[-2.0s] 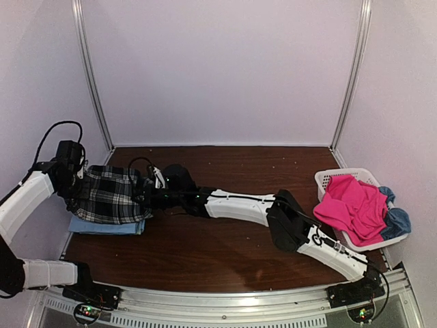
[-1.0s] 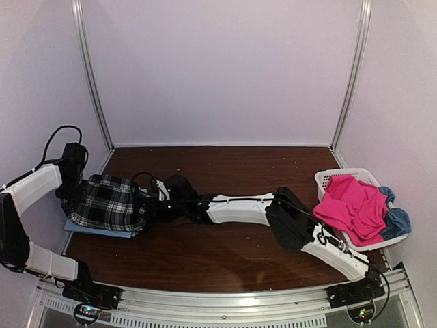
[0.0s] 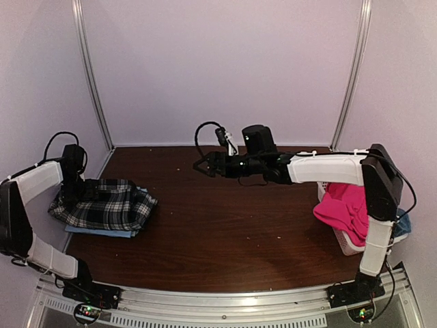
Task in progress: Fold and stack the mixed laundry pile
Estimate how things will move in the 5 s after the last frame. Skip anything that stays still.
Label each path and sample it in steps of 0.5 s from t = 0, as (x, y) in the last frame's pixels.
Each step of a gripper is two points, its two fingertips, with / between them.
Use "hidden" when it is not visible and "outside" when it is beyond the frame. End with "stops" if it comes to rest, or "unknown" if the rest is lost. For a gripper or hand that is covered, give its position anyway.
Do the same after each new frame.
pink trousers: (352, 208) (352, 208) (352, 208) (352, 208) (352, 207) (347, 173) (277, 141) (249, 133) (248, 135) (221, 138) (211, 154)
robot's left gripper: (73, 202)/(95, 198) (72, 169)/(96, 164) (126, 152)/(151, 158) (135, 150)/(160, 156) (134, 149)/(159, 155) (133, 148)/(159, 154) (127, 145)/(153, 148) (123, 148)/(149, 151) (172, 140)/(192, 147) (199, 128)/(218, 139) (180, 116)/(180, 116)
robot's right gripper: (194, 166)/(211, 169) (262, 153)/(280, 156) (334, 169)/(357, 178) (345, 199)/(368, 209) (357, 191)/(358, 192) (348, 107)/(349, 107) (233, 61)/(234, 61) (256, 74)/(257, 75) (222, 55)/(223, 55) (193, 57)/(193, 57) (209, 56)/(209, 56)

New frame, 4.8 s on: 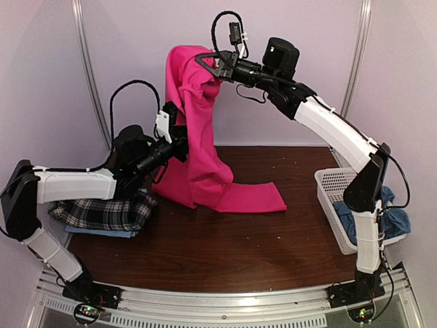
pink trousers: (206, 145) (221, 172) (231, 188) (231, 185) (227, 183) (224, 189) (221, 180) (232, 146) (234, 180) (233, 180) (228, 177)
robot's left gripper: (197, 127)/(198, 127) (176, 118)/(183, 122) (186, 179)/(205, 191) (189, 205)/(201, 214) (197, 166)/(197, 166) (196, 163)/(197, 163) (184, 151)/(185, 151) (174, 112)/(180, 121) (172, 137)/(186, 151) (180, 175)/(191, 190) (161, 175)/(161, 176)
robot's right gripper: (198, 58)/(198, 58) (245, 92)/(246, 92) (274, 153)/(295, 158) (273, 147)/(293, 152) (275, 146)/(290, 151) (262, 166)/(281, 172) (267, 163)/(267, 163) (300, 100)/(301, 100) (277, 131)/(291, 138) (266, 154)/(281, 158) (271, 164)/(286, 165)

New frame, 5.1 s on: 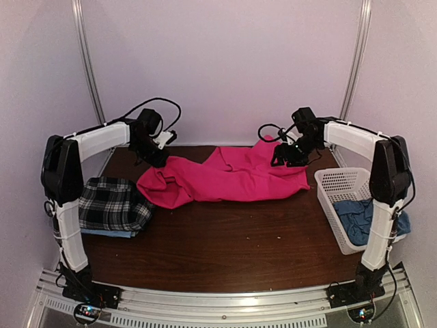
pink trousers: (227, 176) (222, 167) (215, 170) (210, 166) (206, 159) (213, 176) (210, 186) (210, 186) (210, 186) (213, 173) (221, 148)
robot's left gripper: (164, 165)/(165, 165) (169, 105)/(169, 105) (157, 148)/(158, 148) (160, 146)/(160, 146) (139, 97)/(139, 97) (161, 117)/(161, 117) (164, 137)/(165, 137) (164, 137)/(165, 137) (164, 137)/(164, 137) (160, 129)/(161, 129) (139, 81)/(140, 81)
robot's right gripper: (271, 164)/(286, 165) (272, 161)/(284, 160) (254, 186)/(270, 181) (262, 187)/(262, 187) (262, 141)/(262, 141) (270, 143)/(284, 142) (260, 197)/(273, 194) (268, 196)/(283, 195) (268, 199)/(281, 199) (276, 160)/(277, 160) (295, 96)/(296, 96)

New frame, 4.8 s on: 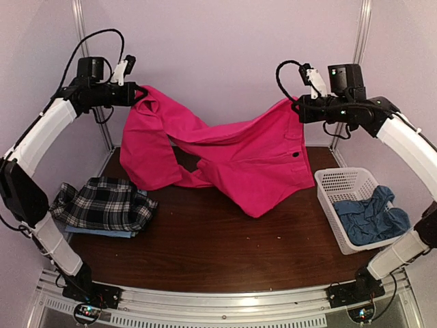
pink trousers: (221, 151) (222, 142) (242, 165) (239, 177) (238, 182) (238, 182) (237, 181) (230, 176) (228, 177) (228, 177) (216, 174)
robot's left gripper: (146, 94)/(147, 94) (127, 74)/(127, 74) (151, 113)/(167, 107) (148, 135)/(168, 135) (177, 177)/(191, 191) (179, 179)/(192, 196) (182, 174)/(183, 174) (96, 108)/(115, 104) (140, 149)/(157, 149) (147, 170)/(161, 170) (111, 144)/(112, 143)
robot's right gripper: (292, 107)/(292, 107) (305, 71)/(306, 71) (296, 103)/(314, 105) (277, 136)/(293, 137) (263, 154)/(278, 154) (264, 159)/(278, 159) (265, 162)/(279, 161) (266, 168)/(280, 168) (265, 170)/(278, 170) (260, 181)/(272, 180) (268, 193)/(280, 192)

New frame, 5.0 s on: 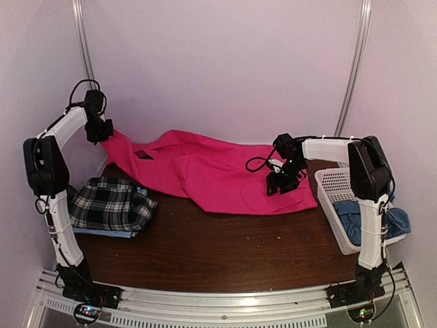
pink trousers: (215, 174) (216, 178) (216, 181) (216, 184) (216, 184) (216, 184) (217, 185) (219, 188) (222, 194) (223, 195) (219, 202)
robot's left gripper: (108, 139)/(109, 139) (95, 118)/(96, 118) (96, 154)/(96, 154) (94, 154)/(106, 154) (119, 153)/(132, 154) (142, 144)/(157, 145) (135, 161)/(146, 162) (135, 167)/(139, 168) (145, 140)/(157, 141) (142, 163)/(147, 164) (122, 167)/(128, 168)
robot's right gripper: (268, 194)/(281, 192) (275, 199)/(288, 196) (281, 216)/(294, 213) (272, 210)/(285, 206) (263, 199)/(274, 194) (256, 162)/(268, 161) (254, 179)/(266, 177) (259, 191)/(269, 189) (260, 193)/(270, 191) (257, 183)/(266, 181) (248, 204)/(256, 201)

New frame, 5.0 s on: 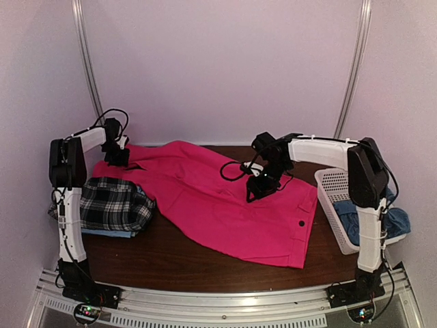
pink trousers: (219, 203) (219, 203) (219, 205) (218, 206) (218, 206) (219, 205) (219, 204) (216, 204) (206, 210) stops
robot's left gripper: (123, 165)/(129, 166) (156, 149)/(165, 151) (131, 172)/(134, 172) (140, 149)/(150, 151) (163, 142)/(173, 144) (161, 142)/(171, 144) (161, 143)/(171, 145) (156, 147)/(167, 149) (156, 143)/(167, 143) (167, 156)/(177, 155) (172, 165)/(176, 164)
robot's right gripper: (249, 201)/(257, 198) (252, 179)/(261, 177) (251, 202)/(259, 200) (270, 171)/(280, 169) (278, 181)/(289, 179) (282, 185)/(296, 182) (285, 181)/(285, 181) (257, 176)/(258, 176) (250, 239)/(250, 239) (244, 234)/(244, 234) (246, 234)/(246, 234)

